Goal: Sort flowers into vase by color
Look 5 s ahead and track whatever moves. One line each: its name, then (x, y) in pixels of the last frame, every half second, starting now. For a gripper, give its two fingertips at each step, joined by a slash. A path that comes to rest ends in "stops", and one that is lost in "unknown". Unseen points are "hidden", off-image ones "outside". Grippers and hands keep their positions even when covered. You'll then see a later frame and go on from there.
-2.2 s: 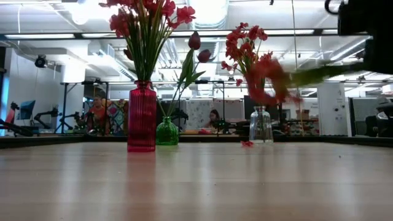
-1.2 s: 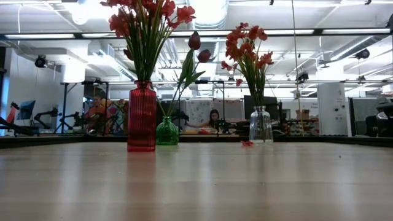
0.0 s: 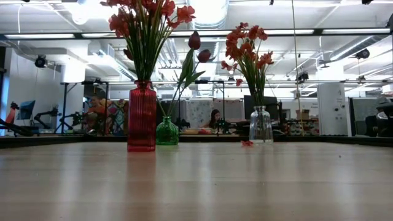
orange-red artificial flower bunch: hidden hidden hidden hidden (206, 4) (207, 7) (208, 7) (209, 8) (214, 9) (237, 10) (249, 12)
robot's right gripper: outside outside outside outside outside outside outside outside outside outside (240, 14)/(240, 14)

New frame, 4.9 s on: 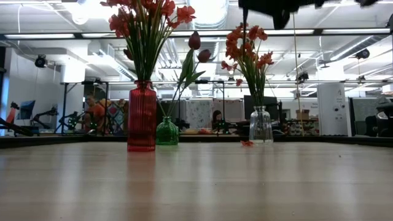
orange-red artificial flower bunch: (245, 11) (266, 15) (286, 20) (289, 24) (287, 25) (285, 28) (281, 32) (278, 34) (274, 36) (271, 39) (268, 46)
robot's right gripper: (238, 2)/(238, 2) (255, 36)/(255, 36) (278, 45)/(278, 45) (276, 53)/(276, 53) (272, 57)/(272, 58) (271, 57)/(271, 57) (267, 59)/(267, 59) (265, 62)/(265, 62) (260, 66)/(260, 66) stops

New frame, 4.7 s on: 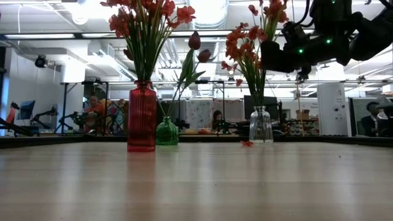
orange-red artificial flower bunch: (270, 41) (268, 49) (266, 57) (264, 66) (265, 67) (267, 67) stops
robot's left gripper: outside outside outside outside outside outside outside outside outside outside (94, 5)/outside
robot's right gripper: (260, 67)/(260, 67) (260, 68)/(260, 68) (258, 70)/(261, 70) (256, 72)/(265, 74) (259, 74)/(271, 77) (262, 65)/(272, 73) (272, 46)/(278, 56) (290, 29)/(287, 41) (308, 30)/(301, 44) stops

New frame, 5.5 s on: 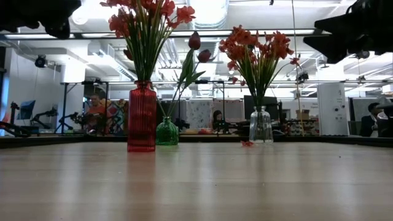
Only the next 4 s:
robot's left gripper: (77, 2)/outside (82, 31)/(72, 26) (84, 44)/(74, 41) (85, 48)/(75, 45) stops
robot's right gripper: (312, 33)/(301, 46) (311, 44)/(300, 52) (315, 65)/(301, 72) stops

